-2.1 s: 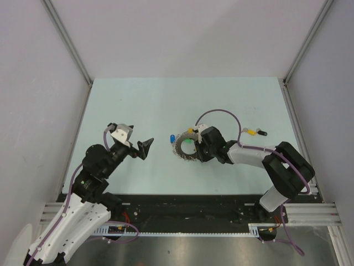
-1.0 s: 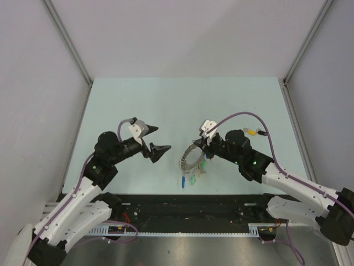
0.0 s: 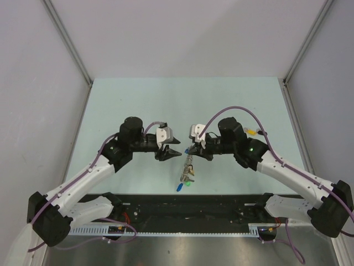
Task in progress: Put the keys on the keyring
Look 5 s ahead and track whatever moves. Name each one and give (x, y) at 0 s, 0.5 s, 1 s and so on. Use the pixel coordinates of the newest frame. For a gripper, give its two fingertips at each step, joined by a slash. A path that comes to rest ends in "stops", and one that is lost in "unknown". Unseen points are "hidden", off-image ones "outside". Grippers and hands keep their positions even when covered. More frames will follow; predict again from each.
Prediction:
robot's left gripper: (180, 144)/(182, 154) (184, 151)/(184, 156) (186, 157)/(186, 157) (184, 156)/(184, 156) (185, 151)/(185, 151) (185, 150)/(185, 150) (182, 146)/(184, 151) (184, 145)/(186, 154) (185, 149)/(186, 155) (187, 153)/(188, 157) (187, 153)/(187, 155)
robot's right gripper: (188, 152)/(188, 152) (186, 154)/(186, 154) (186, 156)/(186, 156) (191, 152)/(193, 143) (190, 153)/(192, 147) (187, 150)/(188, 146) (190, 150)/(190, 150) (189, 149)/(189, 149) (191, 153)/(191, 153) stops

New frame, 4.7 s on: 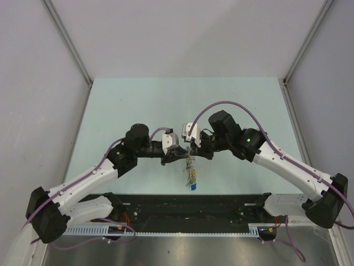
large metal keyring with tagged keys: (190, 167) (190, 167) (188, 167) (183, 161) (178, 155) (175, 153) (173, 154) stops
key with yellow tag: hidden hidden hidden hidden hidden (248, 132) (246, 132) (240, 137) (226, 148) (217, 156) (215, 157)
robot's left gripper: (188, 153)/(188, 156) (187, 152)/(187, 155) (188, 152)/(188, 154) (188, 154)/(188, 154) (181, 146)/(181, 146) (170, 141)/(170, 141) (168, 142)/(168, 142) stops
robot's right gripper: (190, 153)/(190, 153) (190, 154)/(190, 154) (190, 154)/(190, 154) (190, 154)/(190, 153) (215, 129)/(224, 122) (241, 126)/(251, 125) (245, 127)/(254, 128) (241, 131)/(245, 131) (220, 153)/(224, 153) (218, 152)/(224, 149) (220, 150)/(223, 144)

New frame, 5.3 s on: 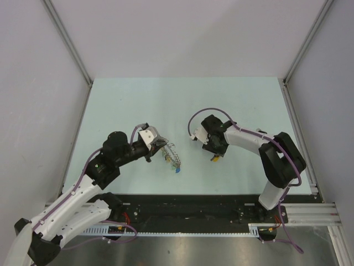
key with yellow tag: (215, 157) (215, 157) (212, 159) (209, 159) (209, 158) (209, 158) (209, 158) (209, 158) (209, 158) (209, 152) (205, 140)
robot's right gripper: (221, 154)/(223, 148) (219, 153)/(221, 148) (218, 153)/(218, 153) (215, 153)/(215, 153) (216, 157)/(220, 153) (213, 152)/(216, 148) (213, 156)/(215, 152) (213, 155)/(214, 154) (214, 155)/(214, 155) (214, 148)/(214, 148) (205, 138)/(205, 138)

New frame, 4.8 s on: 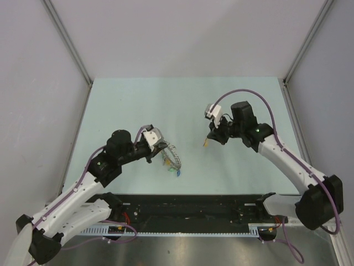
large metal keyring with tagged keys: (171, 157) (179, 155) (178, 157) (179, 160) (180, 161) stops
key with yellow tag: (206, 141) (201, 137) (194, 144) (187, 151) (186, 153) stops
robot's left gripper: (167, 145)/(167, 145) (176, 141)/(176, 141) (177, 146)/(177, 146) (179, 151)/(179, 151) stops
robot's right gripper: (208, 136)/(208, 136) (200, 135)/(200, 135) (195, 138)/(195, 138) (185, 149)/(185, 149) stops

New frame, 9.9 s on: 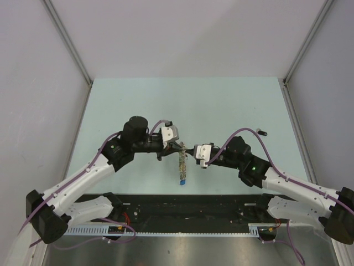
large metal keyring with tagged keys: (183, 162) (184, 161) (184, 163) (184, 168) (184, 170) (184, 170) (183, 169) (182, 167) (184, 169) (185, 170) (187, 172)
key with yellow tag: (185, 154) (186, 153) (186, 155) (187, 157) (188, 159) (188, 160) (188, 160) (185, 159) (184, 164) (183, 169) (182, 174)
robot's left gripper: (182, 149)/(182, 149) (183, 147)/(183, 147) (182, 148)/(182, 148) (178, 146)/(179, 152) (183, 149)/(184, 155) (184, 157)/(184, 160) (184, 158)/(184, 158) (182, 154)/(182, 154) (181, 150)/(181, 151) (180, 147)/(182, 155) (184, 155)/(184, 160)
robot's right gripper: (185, 150)/(185, 150) (185, 149)/(185, 149) (185, 150)/(185, 150) (186, 156)/(186, 156) (186, 157)/(186, 157) (186, 157)/(186, 157) (186, 156)/(186, 156) (186, 154)/(186, 154) (184, 153)/(184, 153) (186, 157)/(186, 157) (186, 158)/(186, 158)

